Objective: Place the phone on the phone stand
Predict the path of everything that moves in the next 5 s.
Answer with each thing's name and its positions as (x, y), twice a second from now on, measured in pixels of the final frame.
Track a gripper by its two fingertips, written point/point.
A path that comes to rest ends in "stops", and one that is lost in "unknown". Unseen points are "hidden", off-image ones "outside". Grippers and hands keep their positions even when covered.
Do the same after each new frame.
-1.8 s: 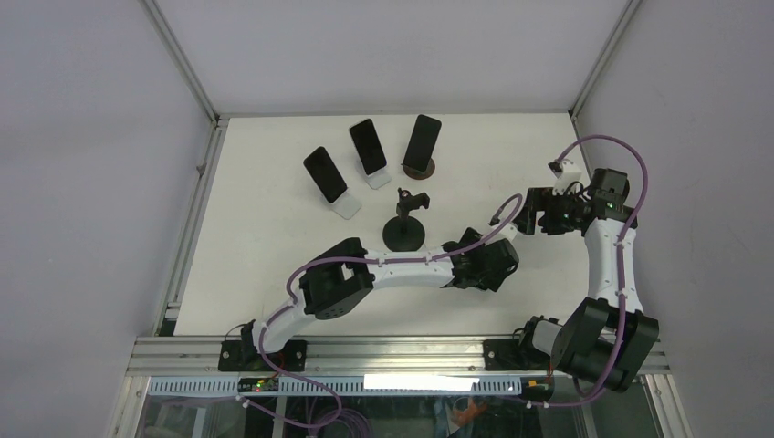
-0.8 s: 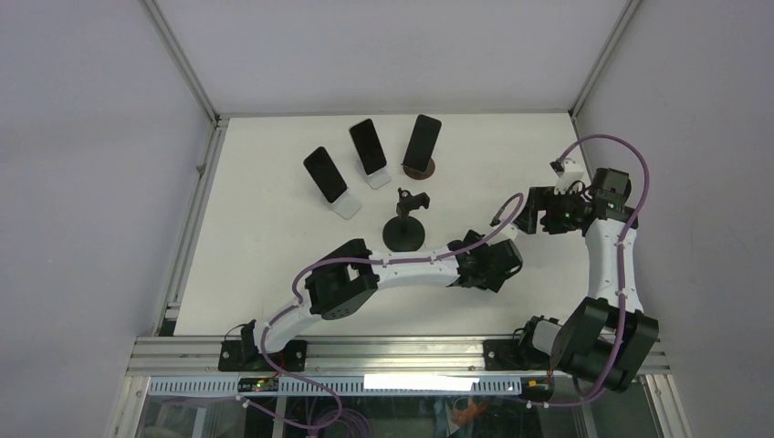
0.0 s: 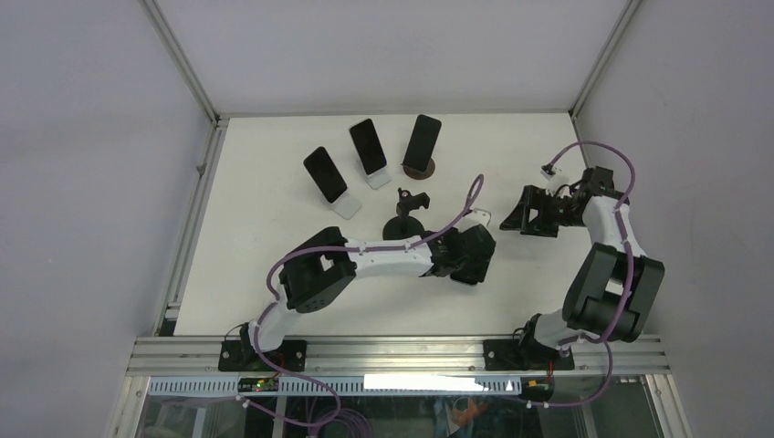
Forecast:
black smartphone: (473, 258) (473, 252) (474, 251) (478, 247) (483, 243) (488, 234) (468, 254) (451, 271) (448, 273) stops
robot's left gripper: (456, 262)/(481, 271) (459, 259)/(483, 264) (463, 260)/(486, 264) (463, 264)/(489, 270) (456, 278)/(484, 295) (426, 261)/(450, 288) (402, 275)/(420, 303) (435, 278)/(446, 305) (448, 289)/(449, 291) (444, 292)/(445, 293) (440, 290)/(442, 296)
robot's right gripper: (501, 226)/(520, 230) (489, 232)/(499, 240) (477, 241)/(479, 243) (481, 239)/(482, 240) (486, 234)/(487, 236) (493, 222)/(494, 222) (474, 238)/(475, 236) (451, 264)/(451, 261) (448, 269)/(448, 265) (447, 282)/(443, 267) (444, 275)/(443, 272)

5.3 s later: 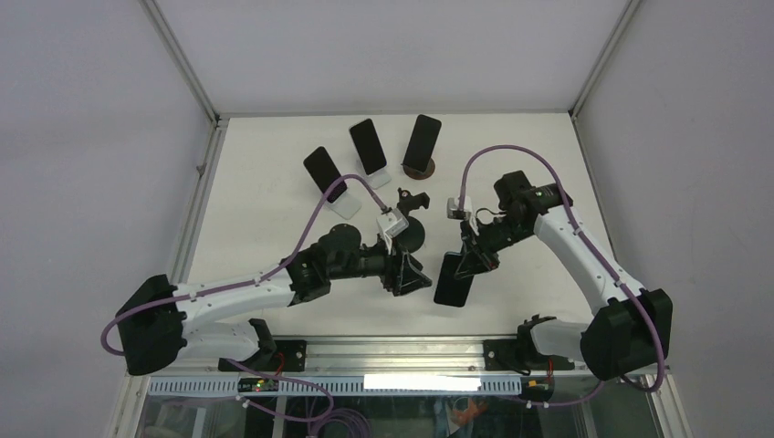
black smartphone: (455, 279) (462, 272) (463, 271) (463, 271) (463, 271) (463, 271) (463, 271) (463, 271) (457, 266) (435, 244) (414, 239)
black round-base clamp stand: (405, 223) (405, 223) (405, 223) (406, 222) (409, 222) (411, 221) (411, 221) (411, 221) (414, 226) (424, 245) (431, 251)
robot's left gripper: (422, 266)/(431, 280) (384, 210)/(408, 217) (386, 205)/(405, 207) (398, 213)/(401, 214) (396, 205)/(403, 210) (393, 200)/(410, 209) (393, 200)/(406, 206) (397, 203)/(400, 205) (401, 205)/(404, 207) (410, 214)/(412, 216) (417, 219)/(419, 221)
robot's right gripper: (455, 274)/(454, 272) (463, 266)/(463, 265) (464, 265)/(464, 263) (464, 265)/(465, 263) (465, 265)/(465, 263) (465, 265)/(465, 263) (465, 265)/(465, 263) (465, 265)/(465, 263) (463, 263)/(463, 261) (438, 244)/(436, 241) (416, 237)/(414, 234)

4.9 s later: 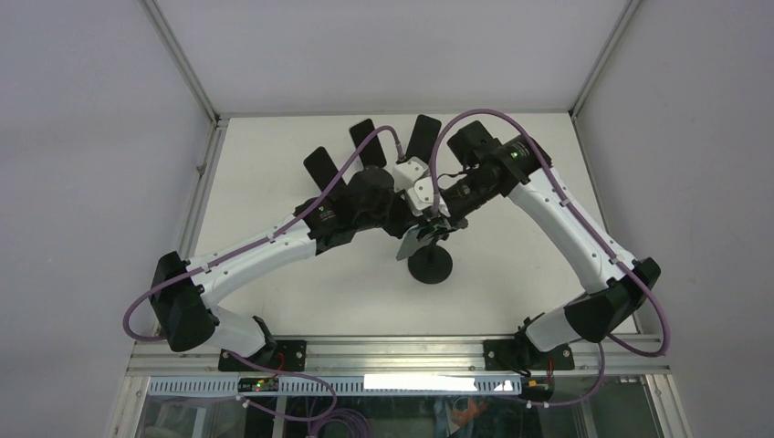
black smartphone: (415, 240) (411, 238) (416, 238) (421, 238) (422, 238) (423, 237) (426, 235) (428, 231) (431, 229) stops
robot's right gripper: (418, 239)/(416, 236) (414, 237)/(412, 235) (420, 237)/(419, 234) (424, 237)/(423, 234) (425, 236)/(424, 233) (425, 233)/(424, 230) (429, 231)/(429, 228) (433, 228)/(433, 225) (437, 224)/(438, 222) stops

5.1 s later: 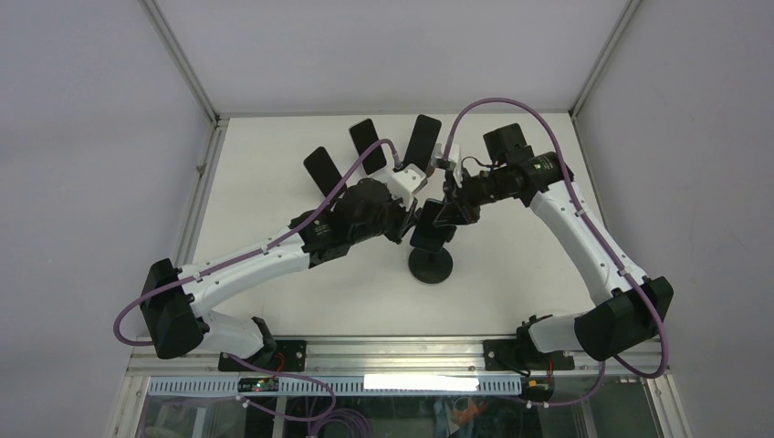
black smartphone: (431, 225) (431, 223) (431, 221) (432, 221) (434, 220) (437, 222) (443, 226) (467, 249) (484, 250) (500, 248) (502, 247)
black round-base clamp stand: (431, 249) (431, 248) (431, 248) (431, 248) (431, 248) (433, 247) (441, 243) (498, 223) (496, 222) (487, 223) (483, 222)
robot's left gripper: (413, 215)/(415, 217) (412, 213)/(414, 215) (412, 212)/(415, 213) (413, 211)/(416, 213) (413, 211)/(415, 213) (412, 211)/(414, 213) (397, 208)/(399, 209) (386, 204)/(387, 205) (402, 210)/(420, 221) (443, 210)/(469, 213) (465, 204)/(480, 203)
robot's right gripper: (436, 221)/(437, 219) (436, 219)/(437, 217) (437, 218)/(438, 216) (439, 217)/(440, 215) (439, 217)/(440, 215) (438, 217)/(439, 215) (454, 224)/(455, 223) (469, 247)/(470, 245) (484, 238)/(486, 237) (507, 242)/(509, 242) (507, 240)/(509, 240)

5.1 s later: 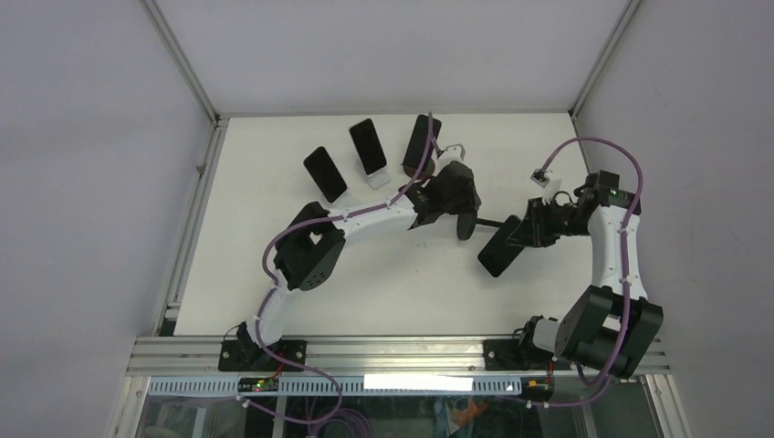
black smartphone: (502, 247) (497, 248) (486, 247) stops
black round-base clamp stand: (483, 221) (457, 229) (421, 227) (408, 231) (407, 226) (401, 229) (403, 226) (403, 226) (402, 228) (400, 227) (396, 220)
robot's left gripper: (468, 203)/(477, 202) (418, 220)/(421, 219) (383, 241)/(384, 239) (375, 260)/(378, 256) (370, 264)/(375, 258) (360, 262)/(381, 256) (379, 202)/(408, 199) (393, 205)/(410, 205) (409, 207)/(417, 212) (400, 205)/(402, 214) (402, 186)/(408, 211)
robot's right gripper: (507, 240)/(509, 240) (504, 242)/(505, 241) (489, 242)/(490, 241) stops

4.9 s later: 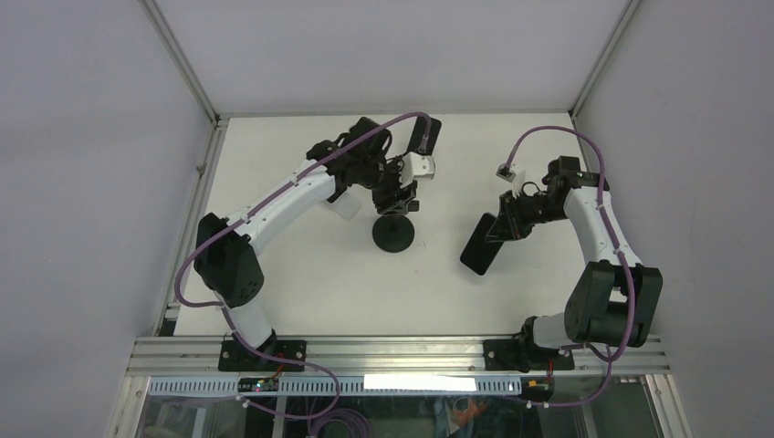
black round-base clamp stand: (395, 220) (397, 218) (397, 218) (396, 217) (389, 212) (382, 208) (382, 208) (382, 208) (383, 211) (401, 229) (405, 235)
robot's left gripper: (406, 194)/(408, 213) (379, 171)/(398, 197) (376, 230)/(390, 232) (384, 213)/(395, 212) (377, 207)/(382, 208) (355, 200)/(369, 203) (343, 202)/(360, 202) (368, 197)/(391, 194) (373, 198)/(380, 198) (384, 209)/(390, 211) (387, 212)/(394, 214)

